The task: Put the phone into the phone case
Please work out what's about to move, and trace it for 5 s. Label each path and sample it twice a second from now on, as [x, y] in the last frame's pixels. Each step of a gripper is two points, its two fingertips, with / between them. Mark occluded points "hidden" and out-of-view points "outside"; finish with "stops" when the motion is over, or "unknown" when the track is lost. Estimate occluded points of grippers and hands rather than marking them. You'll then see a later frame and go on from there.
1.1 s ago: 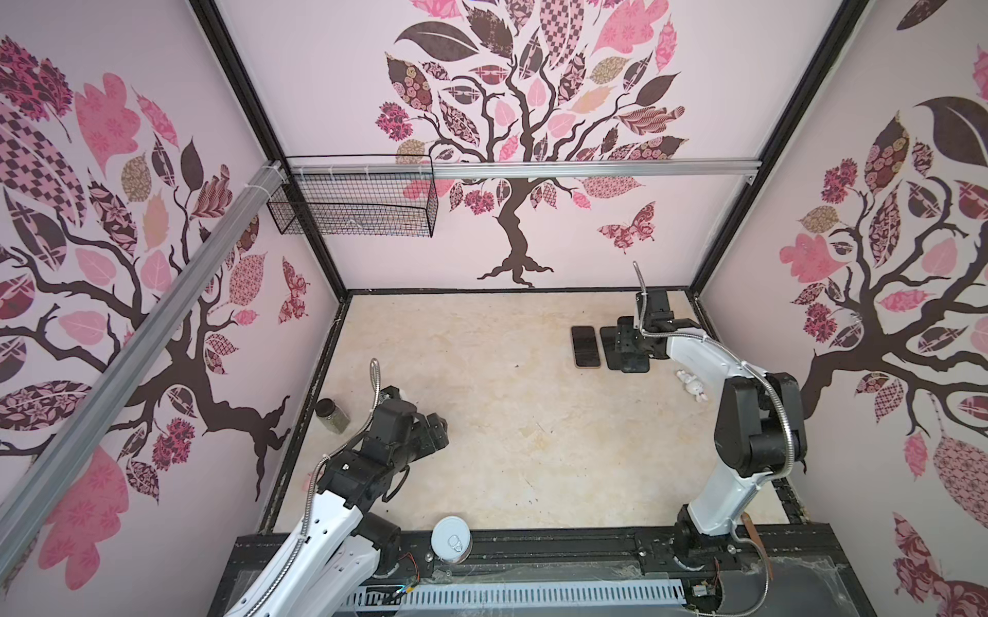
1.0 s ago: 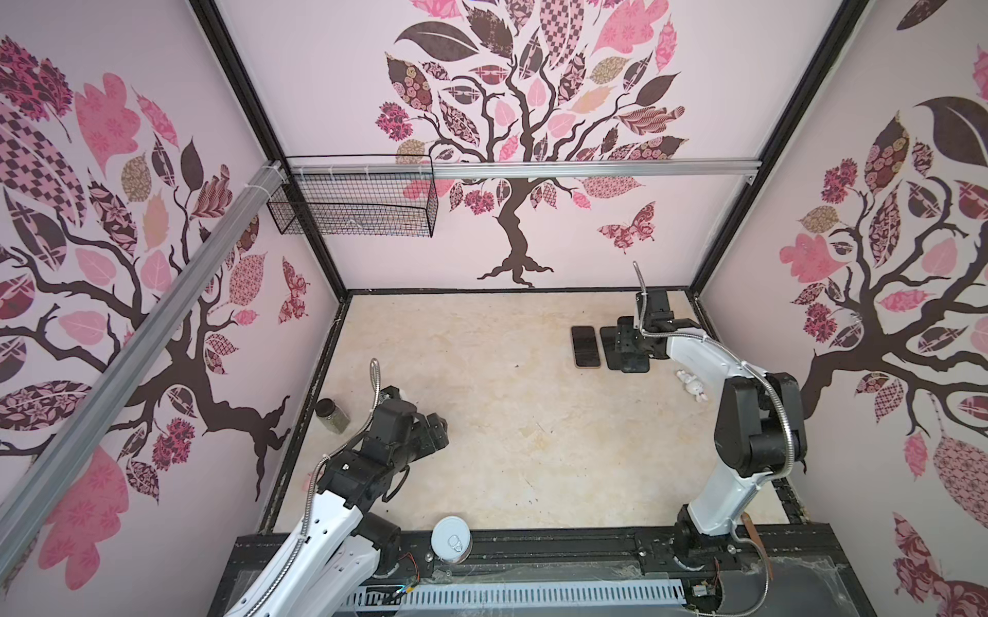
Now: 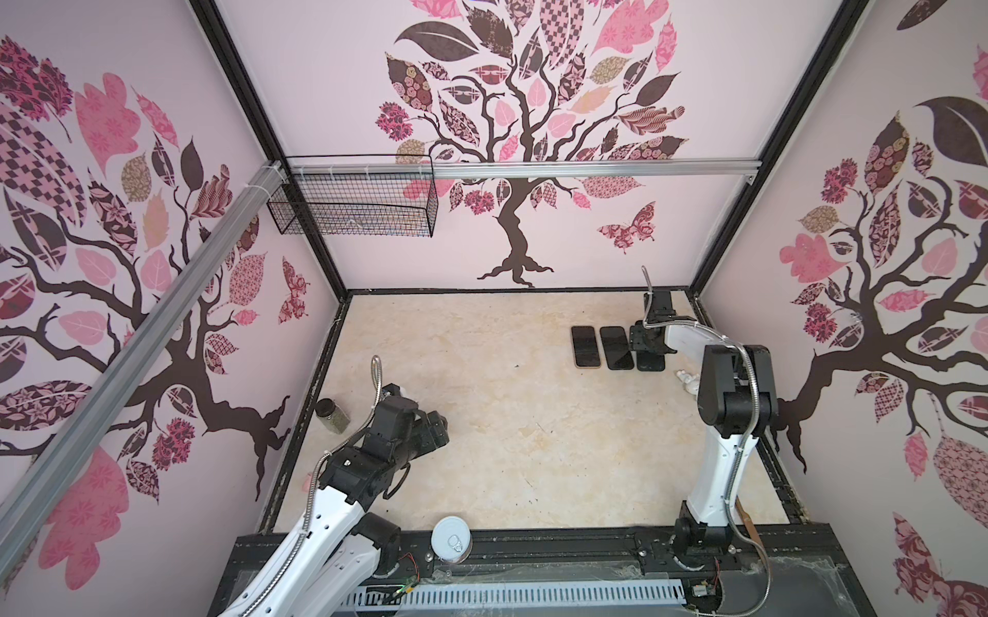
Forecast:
left gripper: [431, 427]/[443, 443] [431, 426]/[443, 442] [431, 424]/[443, 441] [419, 412]/[442, 425] [389, 393]/[420, 402] [366, 386]/[401, 388] [363, 381]/[400, 381] [366, 374]/[403, 374] stops
right gripper: [633, 346]/[661, 346] [631, 344]/[662, 344] [628, 344]/[664, 344] [631, 344]/[667, 344] [636, 359]/[672, 359] [639, 373]/[678, 373] [639, 371]/[679, 372] [638, 363]/[679, 365] [633, 365]/[675, 366] stops

